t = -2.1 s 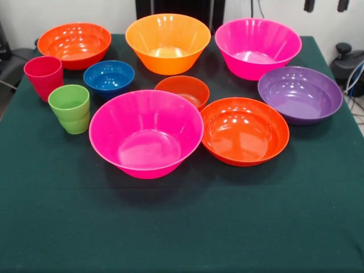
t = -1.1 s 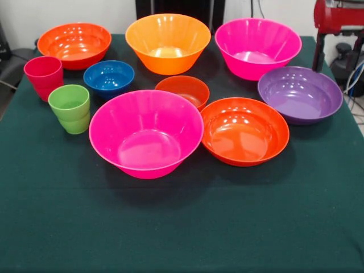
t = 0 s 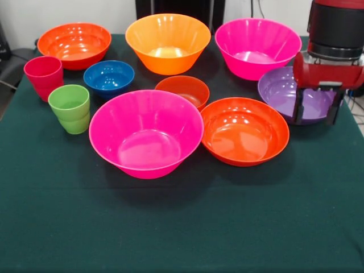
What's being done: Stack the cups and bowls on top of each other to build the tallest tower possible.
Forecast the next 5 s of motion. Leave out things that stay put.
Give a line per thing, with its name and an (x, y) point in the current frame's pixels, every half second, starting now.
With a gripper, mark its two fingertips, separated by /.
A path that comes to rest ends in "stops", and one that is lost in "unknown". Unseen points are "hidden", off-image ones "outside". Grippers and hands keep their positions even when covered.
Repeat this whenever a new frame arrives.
gripper: (326, 129)/(301, 128) (296, 148)/(273, 146) (281, 159)/(259, 156) (280, 162)/(258, 160) (279, 162)/(257, 159) (286, 160)/(263, 157) (289, 158)/(265, 156) (285, 159)/(261, 157) (278, 161)/(255, 158) (273, 163)/(250, 160) (274, 163)/(251, 161)

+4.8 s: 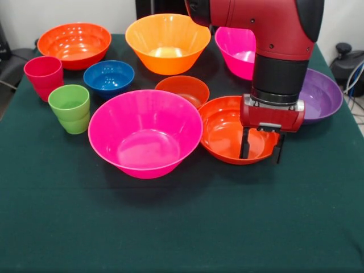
shallow orange bowl: (242, 130) (242, 130) (219, 142) (218, 142) (215, 141) (211, 144) (223, 148) (238, 140) (245, 139) (245, 130) (215, 122)
large pink bowl: (145, 134) (145, 134) (98, 154) stops
gripper: (273, 163)/(250, 160) (274, 164)/(251, 161) (267, 163)/(265, 163) (267, 162)/(264, 162) (265, 158)/(263, 158) (260, 153)/(258, 153) (268, 145)/(268, 145) (285, 131)/(285, 131) (287, 128)/(287, 128) (293, 117)/(293, 117) (274, 93)/(274, 93)

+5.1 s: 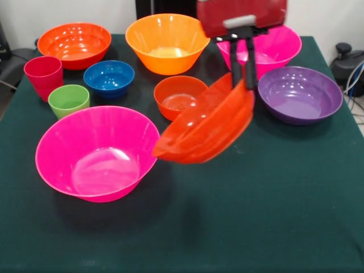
shallow orange bowl: (208, 121) (163, 122) (182, 118) (199, 118) (185, 120) (177, 119) (177, 102) (171, 92) (161, 90) (162, 85) (167, 77)
large pink bowl: (98, 154) (98, 154) (98, 154) (98, 154) (98, 154) (97, 153) (93, 150) (88, 147) (95, 151) stops
gripper: (242, 86)/(242, 86) (189, 78)/(189, 78) (206, 79)/(206, 79) (213, 85)/(213, 85) (187, 93)/(187, 93) (175, 89)/(175, 89) (176, 72)/(176, 72) (170, 58)/(170, 58) (166, 49)/(166, 49) (168, 38)/(168, 38) (175, 28)/(175, 28)

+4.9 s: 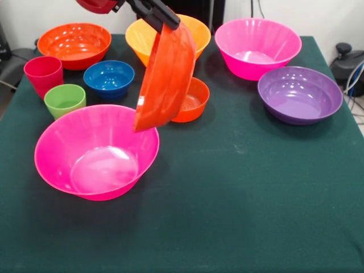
shallow orange bowl: (166, 75) (173, 89) (184, 113) (179, 118) (173, 117) (165, 109) (158, 103) (155, 92) (160, 77) (176, 73) (179, 79)
large pink bowl: (97, 152) (97, 152) (97, 152) (96, 152) (93, 151) (88, 149) (84, 148) (89, 148) (96, 148) stops
gripper: (173, 27)/(173, 27) (180, 45)/(180, 45) (185, 78)/(185, 78) (175, 91)/(175, 91) (166, 83)/(166, 83) (157, 72)/(157, 72) (149, 66)/(149, 66) (147, 52)/(147, 52) (160, 34)/(160, 34) (181, 29)/(181, 29) (185, 34)/(185, 34)

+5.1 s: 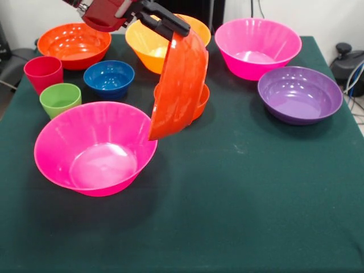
shallow orange bowl: (179, 81) (168, 82) (154, 94) (146, 108) (139, 112) (128, 109) (121, 99) (132, 88) (140, 93) (138, 112) (129, 119)
gripper: (184, 34)/(184, 34) (172, 34)/(172, 34) (150, 53)/(150, 53) (142, 75)/(142, 75) (132, 88)/(132, 88) (119, 85)/(119, 85) (111, 76)/(111, 76) (121, 60)/(121, 60) (134, 73)/(134, 73) (134, 94)/(134, 94) (120, 94)/(120, 94)

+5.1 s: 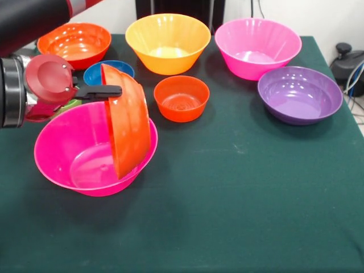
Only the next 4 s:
shallow orange bowl: (127, 119) (117, 105) (110, 76) (113, 49) (125, 43) (130, 42) (131, 48) (126, 58) (120, 60)
gripper: (118, 94)/(118, 94) (110, 82)/(110, 82) (94, 55)/(94, 55) (91, 11)/(91, 11) (94, 2)/(94, 2) outside (100, 7)/(100, 7) (102, 25)/(102, 25) (103, 30)/(103, 30)

